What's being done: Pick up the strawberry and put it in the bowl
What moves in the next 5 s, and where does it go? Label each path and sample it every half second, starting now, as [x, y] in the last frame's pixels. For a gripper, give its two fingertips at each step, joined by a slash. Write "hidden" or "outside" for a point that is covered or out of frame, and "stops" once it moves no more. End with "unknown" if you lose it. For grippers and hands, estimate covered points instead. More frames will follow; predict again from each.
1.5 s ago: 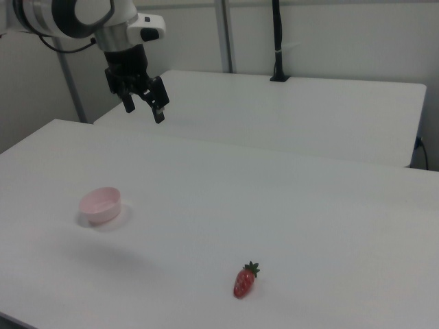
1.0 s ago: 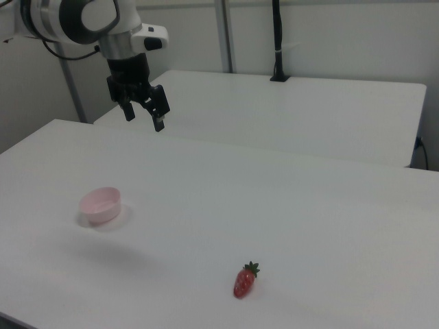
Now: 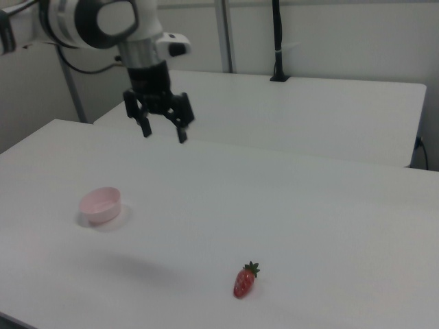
red strawberry: [246, 280] [246, 280] [246, 280] [228, 260] [196, 224] [165, 190] [136, 189] [107, 188] [102, 206] stops
gripper: [184, 143]/[151, 138] [237, 205]/[201, 198] [270, 262]/[235, 250] [263, 295]/[235, 276] [250, 276]/[238, 268] [171, 195]/[160, 190] [110, 189]/[101, 184] [108, 192]/[99, 186] [117, 184]/[99, 174] [135, 143]/[118, 135] [166, 129]/[144, 119]

